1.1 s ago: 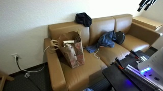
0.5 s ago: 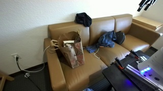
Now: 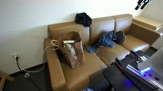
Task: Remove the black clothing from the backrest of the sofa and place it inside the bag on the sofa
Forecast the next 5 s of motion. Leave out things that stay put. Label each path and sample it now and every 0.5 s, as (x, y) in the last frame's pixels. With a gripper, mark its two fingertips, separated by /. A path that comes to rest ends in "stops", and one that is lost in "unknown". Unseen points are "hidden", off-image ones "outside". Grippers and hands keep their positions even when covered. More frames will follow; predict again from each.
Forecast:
gripper: (141, 9)/(136, 10) (140, 12)/(135, 13) (128, 25)/(124, 26) (120, 21)/(116, 21) (118, 24)/(113, 25) (103, 22)/(98, 22) (100, 19)/(95, 19) (94, 18)/(89, 18) (92, 18)/(87, 18) (91, 21)/(86, 21) (88, 21)/(83, 21)

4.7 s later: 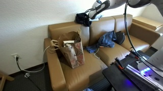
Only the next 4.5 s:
black clothing: (84, 19) (83, 18) (82, 17) (78, 15) (74, 14) (72, 27) (72, 36) (72, 40) (72, 42) (72, 43)
gripper: (89, 22)/(84, 22) (87, 21)/(84, 21) (84, 19)/(83, 19) (81, 11)/(80, 10) (76, 2)/(75, 1) (73, 16)/(73, 16) (74, 33)/(73, 33) (73, 34)/(73, 34) (76, 30)/(74, 31) (79, 19)/(75, 19)

